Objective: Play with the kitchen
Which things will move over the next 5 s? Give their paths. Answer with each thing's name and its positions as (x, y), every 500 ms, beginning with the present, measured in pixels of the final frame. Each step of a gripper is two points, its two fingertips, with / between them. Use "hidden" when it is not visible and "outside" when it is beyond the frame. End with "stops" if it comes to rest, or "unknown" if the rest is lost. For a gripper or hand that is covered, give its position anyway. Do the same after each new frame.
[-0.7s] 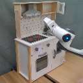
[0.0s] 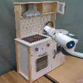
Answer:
gripper: (45, 28)/(50, 33) (47, 32)/(52, 35) (48, 36)/(53, 38) (50, 42)/(55, 42) (52, 44)/(57, 43) (53, 46)/(59, 44) (52, 46)/(57, 44) (49, 46)/(54, 44) (46, 48)/(51, 45) (43, 49)/(48, 47) (39, 50)/(44, 48)

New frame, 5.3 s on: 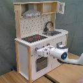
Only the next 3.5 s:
gripper: (37, 49)/(42, 47) (34, 50)/(39, 48) (36, 50)/(36, 50) stops

